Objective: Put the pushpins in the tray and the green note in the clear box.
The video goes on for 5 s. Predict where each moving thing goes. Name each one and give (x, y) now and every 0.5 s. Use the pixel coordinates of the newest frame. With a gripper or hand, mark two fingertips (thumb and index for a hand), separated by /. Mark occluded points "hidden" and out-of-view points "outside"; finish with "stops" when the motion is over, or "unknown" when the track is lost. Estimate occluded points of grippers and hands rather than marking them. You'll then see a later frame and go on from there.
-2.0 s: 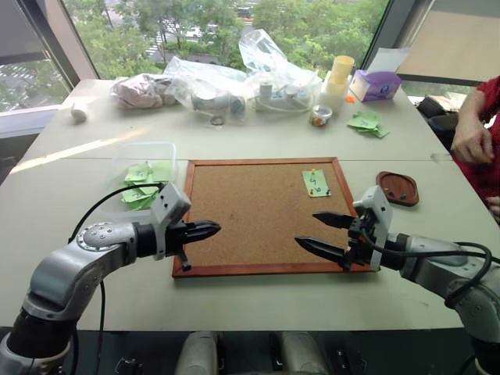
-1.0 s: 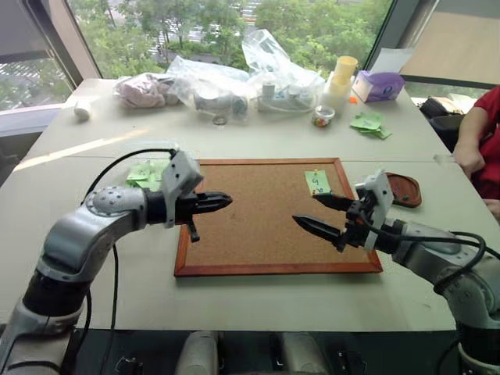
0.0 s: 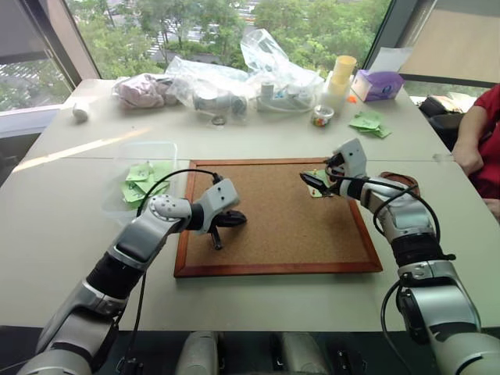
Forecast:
yellow pushpin: (314, 171) (314, 171) (314, 171) (315, 169) (344, 147) hidden hidden (391, 182) hidden hidden (391, 182)
right gripper: (300, 173)/(323, 161) (304, 172)/(320, 164) (308, 171)/(317, 167) (312, 168)/(316, 166) (341, 146)/(345, 145) (393, 179)/(397, 177) (396, 173)/(416, 167) (398, 169)/(434, 160) (354, 183)/(385, 174) (318, 196)/(344, 187) (327, 192)/(331, 191)
human hand on the left: (481, 166)/(470, 176) (480, 166)/(468, 175) (478, 165)/(467, 174) (473, 163)/(465, 171) outside (480, 172)/(471, 180) (484, 174)/(474, 184) (487, 175)/(477, 186) (488, 176)/(478, 188) stops
human hand on the right: (484, 200)/(489, 208) (484, 200)/(489, 208) (484, 201)/(490, 208) outside outside (477, 189)/(483, 196) (480, 192)/(485, 199) (481, 195)/(487, 202) stops

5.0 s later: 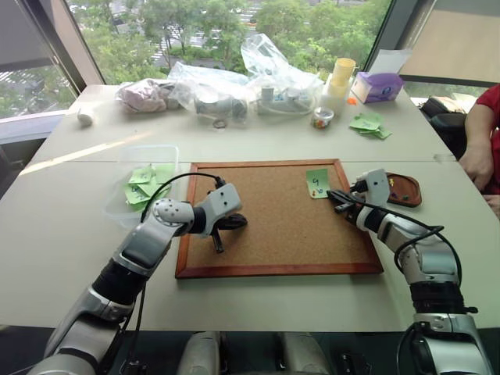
blue pushpin: (329, 192) (341, 176) hidden hidden (387, 188) (387, 188) (387, 188) (387, 188) hidden hidden hidden
green note marked 9: (318, 183) (317, 183) (317, 183) (317, 183) (317, 183) (317, 183) (317, 183) (318, 178) (320, 154) (320, 145) (317, 143)
left gripper: (248, 223)/(246, 220) (248, 223)/(246, 220) (248, 223)/(246, 220) (248, 223)/(246, 220) (248, 223)/(246, 220) (248, 223)/(247, 220) (248, 223)/(246, 220) (247, 223)/(246, 220) (257, 210)/(255, 207) (309, 145)/(305, 141) (317, 142)/(314, 139)
right gripper: (327, 192)/(331, 191) (338, 174)/(343, 173) (392, 181)/(396, 179) (381, 182)/(399, 178) (406, 158)/(442, 154) (316, 189)/(341, 177) (301, 197)/(315, 190) (311, 188)/(315, 186) (317, 166)/(321, 164) (319, 158)/(322, 155) (315, 157)/(318, 154)
human hand on the left: (490, 177)/(480, 190) (490, 177)/(480, 190) (489, 177)/(479, 190) (489, 177)/(479, 190) (490, 177)/(480, 190) (491, 177)/(481, 190) (490, 177)/(480, 190) (489, 177)/(479, 190) (478, 165)/(468, 176) (429, 109)/(418, 105) (431, 106)/(420, 107)

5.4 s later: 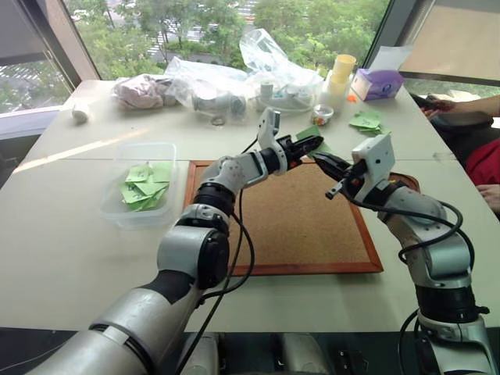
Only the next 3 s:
green note marked 9: (314, 142) (301, 159) (289, 184) (287, 191) (284, 184) hidden hidden
left gripper: (323, 140)/(321, 138) (312, 156)/(310, 154) (301, 183)/(299, 180) (298, 189)/(297, 187) (296, 181)/(295, 179) (165, 125)/(162, 124) (145, 156)/(116, 156)
right gripper: (312, 156)/(316, 153) (349, 144)/(353, 142) (385, 184)/(390, 181) (384, 178)/(392, 176) (401, 170)/(436, 163) (300, 177)/(322, 152) (284, 202)/(300, 175)
human hand on the left: (432, 103)/(422, 109) (478, 141)/(465, 144) (487, 171)/(470, 178) (487, 167)/(470, 174) (487, 167)/(472, 162) (483, 166)/(463, 168) (488, 171)/(466, 173)
human hand on the right: (477, 187)/(482, 195) (480, 184)/(480, 192) (488, 203)/(493, 210) (487, 198)/(493, 207) (493, 186)/(487, 200) (487, 180)/(480, 197) (485, 201)/(492, 209)

